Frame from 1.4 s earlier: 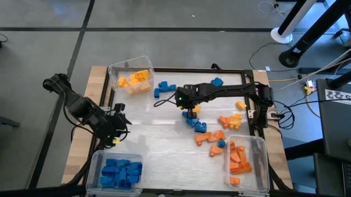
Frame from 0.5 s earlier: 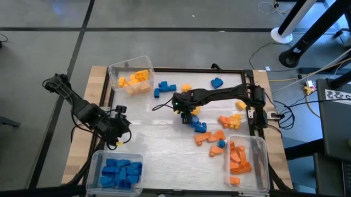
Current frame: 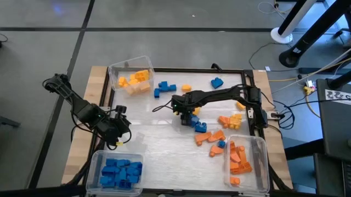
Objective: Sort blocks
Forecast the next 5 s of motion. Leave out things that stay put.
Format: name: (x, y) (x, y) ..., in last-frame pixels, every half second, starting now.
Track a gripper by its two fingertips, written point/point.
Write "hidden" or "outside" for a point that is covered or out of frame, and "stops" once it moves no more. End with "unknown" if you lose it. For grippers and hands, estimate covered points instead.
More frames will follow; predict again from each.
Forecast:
small blue block: hidden hidden hidden (159, 122) (141, 143) (137, 159) (136, 161) stops
robot's left gripper: (131, 124)/(130, 130) (131, 124)/(130, 130) (131, 123)/(129, 130) (126, 115)/(125, 121) (122, 98)/(123, 104) (121, 90)/(123, 96) (121, 90)/(123, 96) (121, 90)/(123, 96) (122, 91)/(124, 97) (131, 101)/(132, 108) (138, 100)/(140, 106)
robot's right gripper: (183, 118)/(183, 111) (185, 120)/(186, 114) (184, 119)/(184, 115) (156, 124)/(155, 120) (138, 150)/(136, 144) (132, 166)/(129, 159) (131, 166)/(128, 159) (131, 168)/(129, 161) (132, 167)/(127, 156) (137, 154)/(131, 144) (158, 121)/(155, 110)

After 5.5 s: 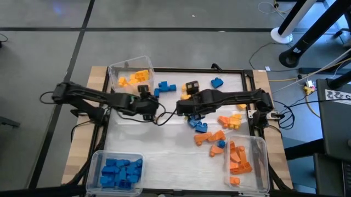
small blue block: (157, 93) hidden hidden hidden hidden hidden hidden hidden (151, 136) (132, 156) (128, 161)
robot's left gripper: (154, 96)/(155, 101) (157, 96)/(158, 101) (158, 94)/(158, 99) (157, 92)/(157, 97) (159, 90)/(160, 95) (158, 88)/(159, 90) (161, 93)/(161, 93) (162, 108)/(162, 108) (155, 127)/(155, 127) (130, 154)/(130, 154) (126, 158)/(124, 161)
robot's right gripper: (191, 102)/(189, 92) (210, 88)/(209, 78) (219, 90)/(219, 80) (217, 95)/(218, 85) (216, 95)/(217, 85) (216, 95)/(216, 85) (215, 95)/(216, 85) (212, 101)/(212, 91) (204, 107)/(205, 98) (201, 110)/(202, 101) (199, 110)/(203, 102)

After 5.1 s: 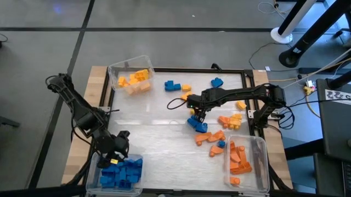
chunky yellow block: (196, 109) (196, 109) (196, 109) (196, 109) (196, 109) (196, 109) (196, 110) (195, 110) (194, 109) (193, 107) (183, 99)
robot's right gripper: (199, 112)/(203, 103) (207, 112)/(210, 104) (214, 112)/(214, 103) (199, 116)/(201, 108) (202, 113)/(206, 107) (201, 113)/(206, 108) (195, 115)/(201, 111) (195, 114)/(199, 111) (193, 115)/(197, 112) (193, 113)/(197, 109) (183, 106)/(186, 102)

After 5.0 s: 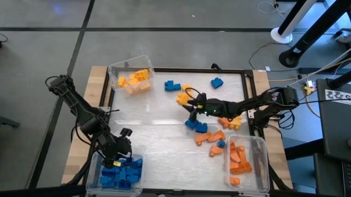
chunky yellow block: (183, 99) (168, 88) (150, 73) (140, 68) (141, 75) (141, 77) stops
robot's left gripper: (130, 152)/(127, 158) (128, 142)/(126, 147) (128, 129)/(127, 134) (128, 128)/(126, 134) (129, 127)/(127, 132) (129, 125)/(128, 130) (130, 121)/(130, 127) stops
robot's right gripper: (183, 106)/(186, 102) (169, 94)/(172, 89) (145, 75)/(147, 71) (141, 71)/(143, 67) (141, 74)/(145, 68) (148, 75)/(149, 67) (181, 87)/(181, 79) (188, 101)/(186, 93) (189, 99)/(185, 92) (190, 100)/(185, 93) (189, 102)/(185, 96)

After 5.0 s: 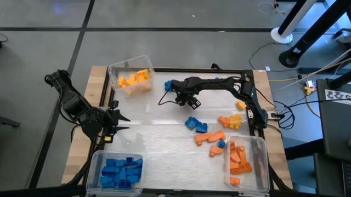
yellow wedge block: hidden hidden (155, 94) (143, 74) (143, 73) (146, 76) stops
robot's left gripper: (130, 121)/(130, 127) (131, 122)/(130, 127) (131, 121)/(130, 127) (131, 121)/(130, 127) (131, 121)/(130, 127) (131, 121)/(130, 127) (134, 108)/(135, 114) (156, 102)/(157, 107) (183, 115)/(184, 121) (186, 121)/(185, 127) (189, 121)/(187, 126)
robot's right gripper: (189, 102)/(185, 96) (184, 105)/(182, 100) (155, 96)/(153, 91) (140, 75)/(140, 68) (141, 75)/(142, 68) (142, 73)/(143, 65) (162, 73)/(162, 65) (181, 79)/(181, 70) (194, 91)/(192, 83) (194, 100)/(191, 91) (194, 102)/(191, 93)

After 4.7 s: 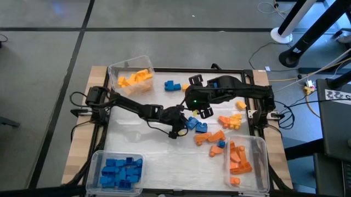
chunky blue block: (191, 123) (191, 123) (191, 123) (191, 122) (191, 122) (191, 122) (166, 138) (135, 159) (122, 163) (118, 163) (117, 164)
robot's left gripper: (189, 122)/(187, 128) (189, 119)/(187, 125) (190, 121)/(188, 126) (189, 122)/(187, 128) (189, 123)/(188, 126) (189, 122)/(188, 125) (172, 135)/(170, 139) (132, 157)/(129, 161) (118, 161)/(116, 166) (119, 161)/(115, 168) (118, 164)/(113, 171)
robot's right gripper: (194, 101)/(191, 92) (194, 102)/(191, 93) (194, 102)/(191, 94) (194, 102)/(191, 94) (194, 102)/(191, 94) (194, 102)/(191, 94) (194, 104)/(191, 96) (194, 104)/(191, 96) (193, 105)/(191, 95) (194, 107)/(193, 98) (197, 132)/(194, 124)

